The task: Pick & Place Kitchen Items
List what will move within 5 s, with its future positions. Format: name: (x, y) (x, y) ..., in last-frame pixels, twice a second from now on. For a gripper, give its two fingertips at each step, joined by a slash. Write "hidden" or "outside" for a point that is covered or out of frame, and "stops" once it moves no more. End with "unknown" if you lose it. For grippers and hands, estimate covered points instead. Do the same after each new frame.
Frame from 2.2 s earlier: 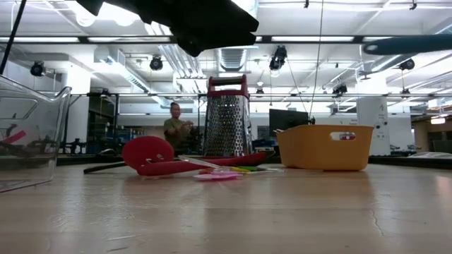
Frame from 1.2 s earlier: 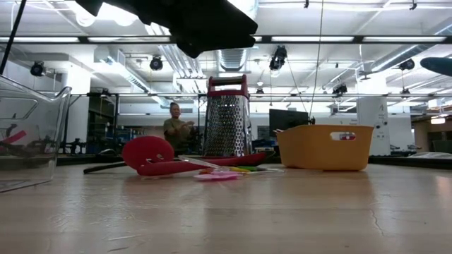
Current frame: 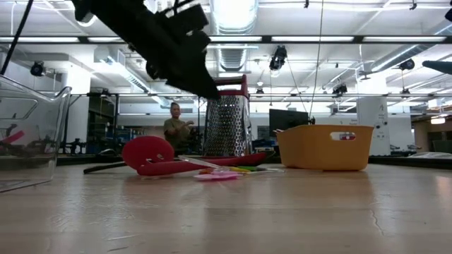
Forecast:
red slotted spoon: (205, 164) (205, 164) (205, 164) (208, 163) (212, 163) (219, 160) (234, 141) (252, 116) (257, 107) (263, 97) (265, 97)
black slotted spoon: (237, 159) (237, 159) (237, 159) (244, 159) (251, 158) (257, 158) (263, 160) stops
robot's left gripper: (205, 94)/(213, 95) (200, 132)/(207, 131) (203, 158)/(210, 158) (204, 159)/(208, 160) (206, 158)/(208, 159) (209, 153)/(210, 154) (224, 135)/(224, 135) (239, 117)/(238, 114) (250, 103)/(251, 99) (254, 96)/(255, 92) (253, 97)/(254, 93)
robot's right gripper: outside outside outside outside outside/(451, 10) outside/(450, 11) outside (356, 36)/(344, 26) (317, 66)/(303, 51) (298, 92)/(286, 76) (293, 111)/(284, 97)

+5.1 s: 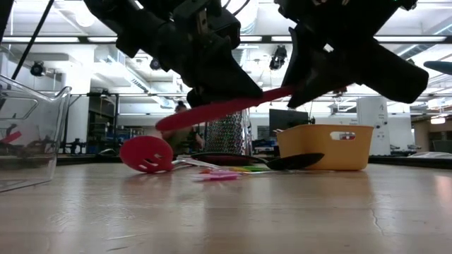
red slotted spoon: (265, 97) (271, 94) (329, 66) (362, 34) (395, 1) (424, 42) (442, 65) stops
robot's left gripper: (254, 96)/(255, 92) (258, 90)/(259, 84) outside outside outside outside outside (265, 3)/outside outside stops
robot's right gripper: (291, 107)/(284, 97) (292, 100)/(291, 97) (328, 76)/(327, 74) (398, 23)/(396, 25) outside outside outside outside (338, 12)/(344, 14) (304, 36)/(311, 33) (299, 41)/(304, 40)

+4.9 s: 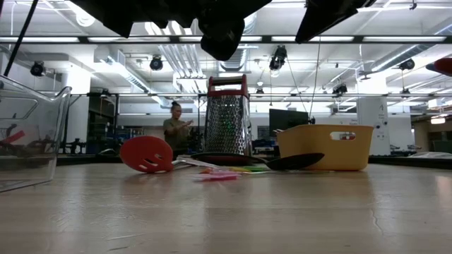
robot's left gripper: outside outside (267, 3)/outside (258, 4)/outside (241, 7)/outside outside (214, 1)/outside outside outside outside outside
robot's right gripper: (299, 41)/(304, 40) (299, 41)/(302, 40) (298, 41)/(302, 40) (289, 60)/(289, 60) (281, 65)/(281, 65) (280, 66)/(280, 66) (278, 61)/(278, 61) (278, 71)/(278, 71) (273, 84)/(273, 84) (239, 103)/(239, 103) (237, 110)/(240, 112)

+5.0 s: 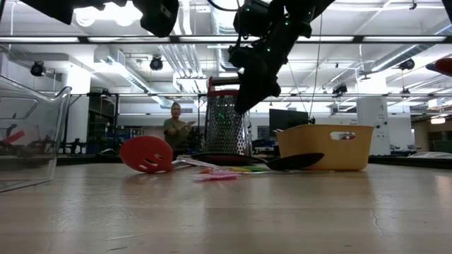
black slotted spoon: (263, 160) (263, 160) (263, 160) (263, 160) (261, 160) (259, 161) (259, 161) (259, 161) (259, 161) (257, 158) (261, 136)
robot's right gripper: (237, 110)/(240, 112) (230, 107)/(239, 112) (226, 110)/(236, 116) (227, 136)/(237, 139) (225, 160)/(235, 158) (224, 152)/(234, 150) (227, 152)/(241, 148) (231, 156)/(243, 153) (232, 160)/(241, 158) (235, 160)/(238, 160) (225, 142)/(227, 142)

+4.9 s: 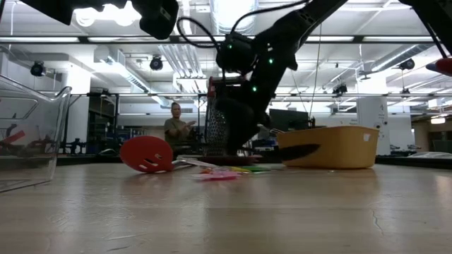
black slotted spoon: (254, 152) (280, 91) (324, 42) (391, 23) (420, 36) (428, 71) (431, 77) stops
robot's left gripper: outside outside outside outside outside outside outside outside outside (182, 62)/(180, 50) (171, 90)/(173, 87)
robot's right gripper: (229, 151)/(231, 151) (234, 93)/(237, 95) (293, 45)/(296, 48) (437, 4)/(436, 11) outside outside outside outside outside outside/(406, 8) (384, 8)/(387, 15)

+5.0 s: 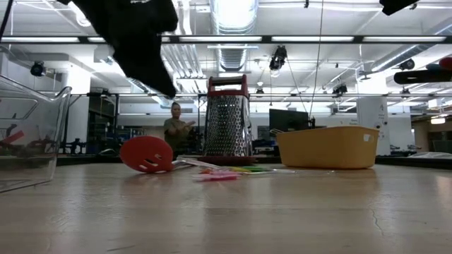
red skimmer with metal shaft: (157, 156) (157, 156) (154, 158) (148, 156) (144, 155) (149, 149) (161, 103) (201, 14) hidden hidden hidden
metal box grater with red handle: (227, 121) (227, 121) (227, 121) (227, 121) (227, 121) (240, 121) (251, 120) stops
robot's left gripper: (169, 95)/(171, 92) (161, 130)/(163, 132) (163, 135)/(166, 136) (145, 142)/(145, 144) (130, 151)/(129, 155) (129, 148)/(129, 148) (122, 97)/(121, 97) (176, 1)/outside outside outside outside
robot's right gripper: (384, 7)/(387, 14) (384, 6)/(387, 14) (384, 7)/(386, 13) (384, 8)/(386, 12) (384, 8)/(385, 11) (383, 7)/(384, 11) outside/(374, 3) outside outside outside outside

